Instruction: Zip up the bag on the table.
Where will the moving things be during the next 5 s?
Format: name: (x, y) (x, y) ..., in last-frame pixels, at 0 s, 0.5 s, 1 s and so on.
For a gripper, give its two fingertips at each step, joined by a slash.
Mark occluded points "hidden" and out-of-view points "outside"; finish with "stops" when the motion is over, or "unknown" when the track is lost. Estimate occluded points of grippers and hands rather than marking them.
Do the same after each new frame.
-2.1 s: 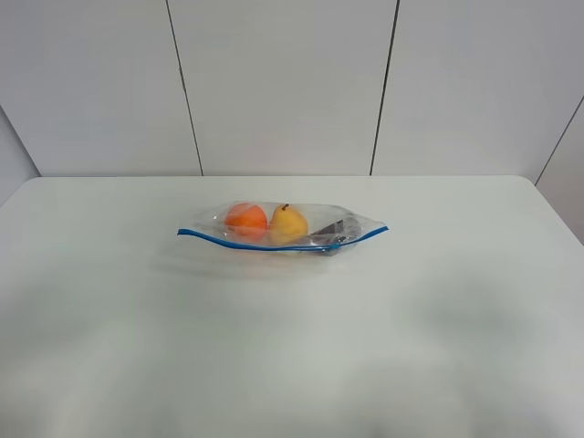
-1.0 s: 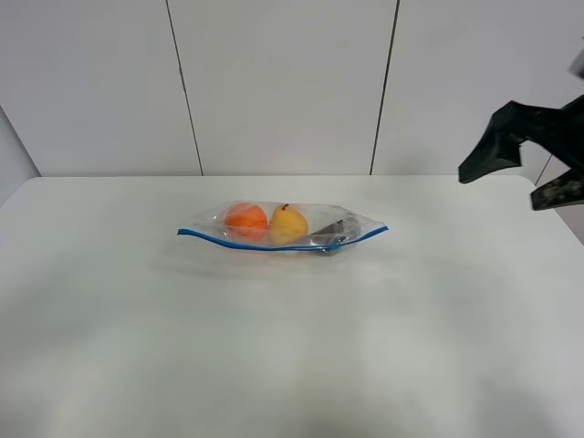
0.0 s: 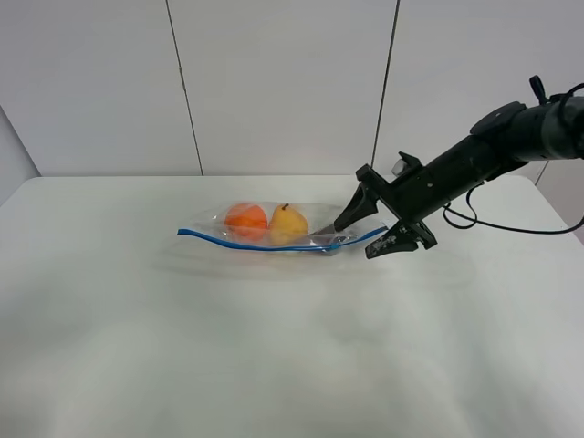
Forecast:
left gripper: outside outside outside outside outside outside outside outside (2, 137)/(36, 205) (167, 143)/(184, 220) (297, 174)/(312, 250)
right gripper: (337, 229)/(368, 255) (344, 231)/(368, 250) (351, 232)/(368, 245) (356, 234)/(365, 242) (357, 234)/(362, 240) (354, 230)/(360, 236) (339, 213)/(344, 219) stops

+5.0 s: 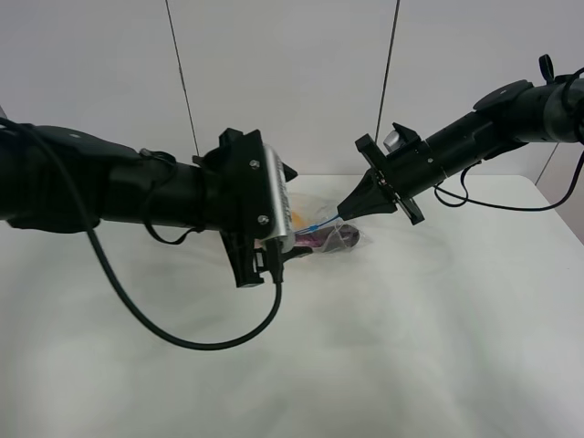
clear zip bag with blue zipper containing fruit: (277, 221) (277, 221) (278, 221) (280, 222) (280, 220) (280, 218) (284, 215) (289, 212) (287, 209) stops
left gripper: (297, 174)/(312, 250) (332, 198)/(338, 266) (322, 219)/(325, 237) (320, 226)/(322, 233) (318, 223)/(320, 229) (317, 218)/(320, 224) (291, 205)/(293, 210) (258, 189)/(260, 194) (219, 170)/(220, 175) (190, 158)/(192, 167) (176, 155)/(180, 173)

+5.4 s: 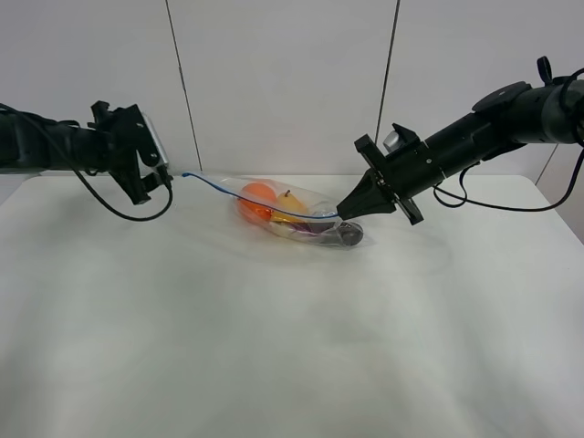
left gripper: (165, 153)/(170, 178) (156, 133)/(146, 147) (176, 146)/(139, 166) (119, 227)/(63, 232) (95, 239)/(30, 242) (36, 337)/(7, 338) outside outside outside outside outside
right gripper: (338, 212)/(343, 219) (338, 212)/(343, 219) (338, 212)/(343, 219) (338, 212)/(343, 219) (338, 212)/(343, 219) (338, 212)/(343, 219) (338, 212)/(343, 219) (337, 211)/(347, 223) (334, 210)/(357, 232) (382, 194)/(429, 205) (439, 202)/(504, 204)

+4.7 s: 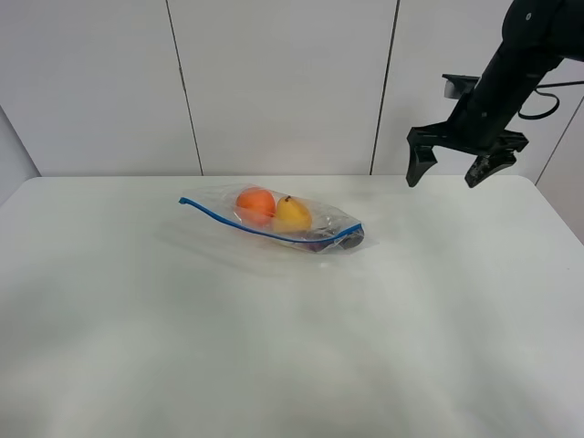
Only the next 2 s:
right gripper: (411, 185)/(470, 186) (455, 212)/(523, 213) outside outside outside

